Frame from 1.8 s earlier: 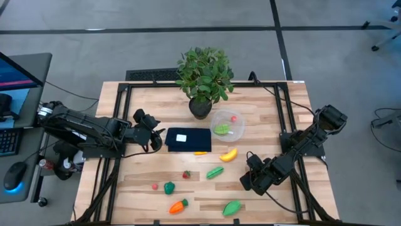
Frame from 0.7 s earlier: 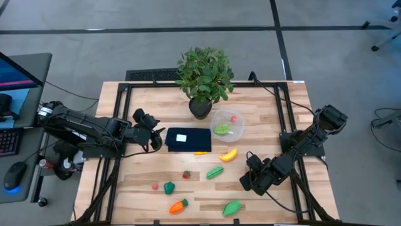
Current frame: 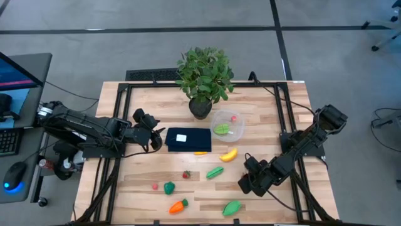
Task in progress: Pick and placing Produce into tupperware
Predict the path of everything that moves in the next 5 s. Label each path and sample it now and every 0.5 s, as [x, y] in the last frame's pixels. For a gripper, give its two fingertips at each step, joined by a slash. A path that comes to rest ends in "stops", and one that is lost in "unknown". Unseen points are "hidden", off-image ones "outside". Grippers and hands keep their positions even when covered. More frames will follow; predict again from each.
red strawberry: hidden [242, 167] [242, 150] [242, 134] [244, 120] hidden hidden hidden hidden hidden [230, 124]
robot's right gripper: [242, 179]/[246, 176] [241, 168]/[244, 165] [242, 150]/[244, 146] [241, 136]/[244, 133] [245, 118]/[249, 115] [239, 116]/[243, 114] [231, 121]/[235, 119] [232, 119]/[236, 116] [232, 119]/[236, 116] [231, 120]/[237, 116] [232, 130]/[236, 124]

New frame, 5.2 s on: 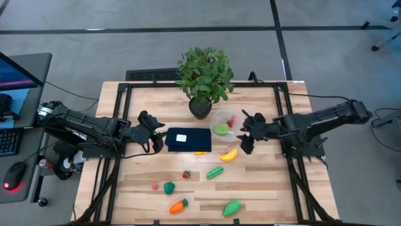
robot's left gripper: [166, 125]/[169, 132] [172, 133]/[174, 141] [192, 141]/[192, 149] [201, 148]/[201, 156] [199, 150]/[199, 156] [197, 150]/[197, 155] [199, 152]/[199, 158] [199, 151]/[200, 157] [199, 152]/[199, 156] [200, 154]/[200, 155] [204, 154]/[204, 155]
robot's right gripper: [237, 136]/[240, 130] [249, 155]/[250, 149] [259, 165]/[261, 159] [270, 170]/[272, 165] [271, 168]/[272, 163] stops

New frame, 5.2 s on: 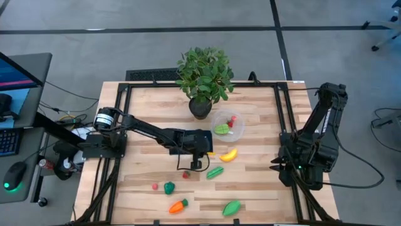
small orange-yellow slice: [209, 153] [219, 134] [226, 121] [227, 120] [227, 121] [223, 120] [220, 118] stops
robot's left gripper: [208, 152]/[208, 153] [219, 129]/[219, 130] [224, 121]/[224, 122] [223, 119]/[224, 120] [224, 125]/[224, 126] [221, 123]/[223, 125] [222, 128]/[224, 132] [217, 135]/[218, 140] [192, 147]/[191, 152] [179, 164]/[179, 168] [161, 157]/[163, 161]
robot's right gripper: [270, 167]/[271, 162] [269, 166]/[270, 161] [268, 163]/[269, 159] [268, 163]/[269, 159] [267, 162]/[269, 158] [267, 161]/[269, 157] [267, 161]/[269, 157] [267, 159]/[269, 155] [268, 157]/[269, 153] [266, 156]/[268, 151] [255, 159]/[256, 153]

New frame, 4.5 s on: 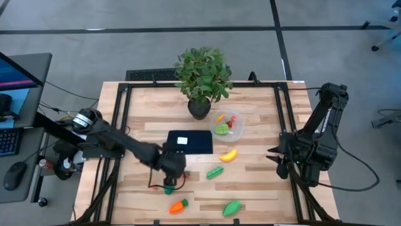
robot's left gripper: [179, 164]/[179, 168] [161, 157]/[163, 161] [156, 155]/[158, 159] stops
robot's right gripper: [266, 156]/[268, 151] [255, 159]/[256, 153] [240, 164]/[239, 156] [234, 164]/[231, 154] [231, 163]/[228, 154] [232, 163]/[229, 154] [232, 162]/[231, 155] [232, 162]/[231, 155] [232, 162]/[231, 155] [233, 164]/[232, 158] [230, 160]/[229, 155]

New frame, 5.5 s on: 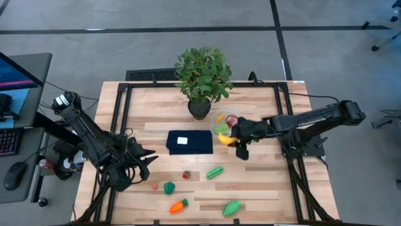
red strawberry: [230, 124] hidden hidden [230, 124] hidden hidden [237, 130] stops
yellow banana: [227, 140] [233, 126] [231, 118] [230, 115] [229, 117] [228, 120] stops
robot's left gripper: [156, 152]/[158, 156] [156, 152]/[158, 156] [156, 151]/[158, 155] [156, 151]/[158, 155] [156, 150]/[158, 154] [156, 150]/[159, 154] [156, 150]/[158, 154] [151, 169]/[152, 173] [153, 179]/[152, 184] [155, 183]/[155, 188] [157, 184]/[157, 190]
robot's right gripper: [228, 145]/[228, 139] [234, 131]/[235, 125] [233, 117]/[235, 112] [227, 119]/[229, 114] [227, 121]/[228, 116] [228, 123]/[230, 116] [242, 130]/[243, 123] [254, 142]/[255, 135] [253, 146]/[254, 139] [250, 150]/[252, 143] [249, 150]/[251, 144]

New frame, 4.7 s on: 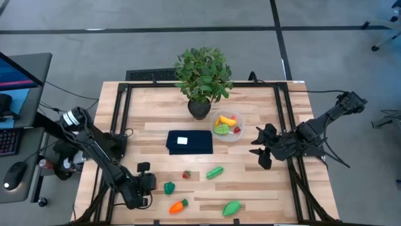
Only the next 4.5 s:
small pink fruit: [155, 186] hidden hidden hidden hidden [165, 161] [176, 146] [200, 139] [214, 134] hidden
robot's left gripper: [155, 184]/[155, 188] [157, 183]/[157, 189] [157, 180]/[157, 188] [156, 180]/[156, 187] [157, 180]/[157, 185] [162, 167]/[163, 172] [177, 144]/[179, 149] [201, 136]/[203, 141] [215, 132]/[217, 136] [223, 124]/[226, 127]

